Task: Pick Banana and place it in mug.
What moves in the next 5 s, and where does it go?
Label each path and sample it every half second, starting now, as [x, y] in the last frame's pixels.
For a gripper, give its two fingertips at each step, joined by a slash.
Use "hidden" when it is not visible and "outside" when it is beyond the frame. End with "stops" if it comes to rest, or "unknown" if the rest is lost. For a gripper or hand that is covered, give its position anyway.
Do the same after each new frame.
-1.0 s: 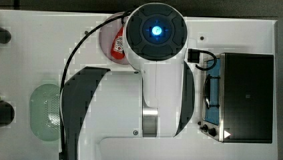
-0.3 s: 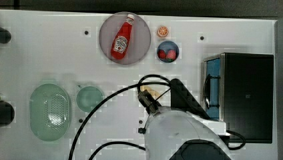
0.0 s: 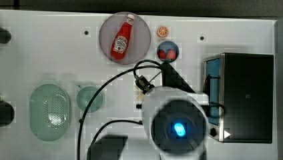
yellow peeled banana: [149, 95] hidden hidden hidden hidden hidden [155, 92] hidden [83, 103] [84, 101] [91, 97]
gripper: [166, 107]/[146, 86] [155, 109]/[139, 98] [154, 104]/[139, 95] [152, 99]/[137, 91] [148, 98]/[141, 94] [153, 97]/[145, 92] [158, 105]/[149, 99] [143, 104]/[132, 98] [89, 116]/[80, 108] [80, 112]/[74, 105] [92, 114]/[80, 99]

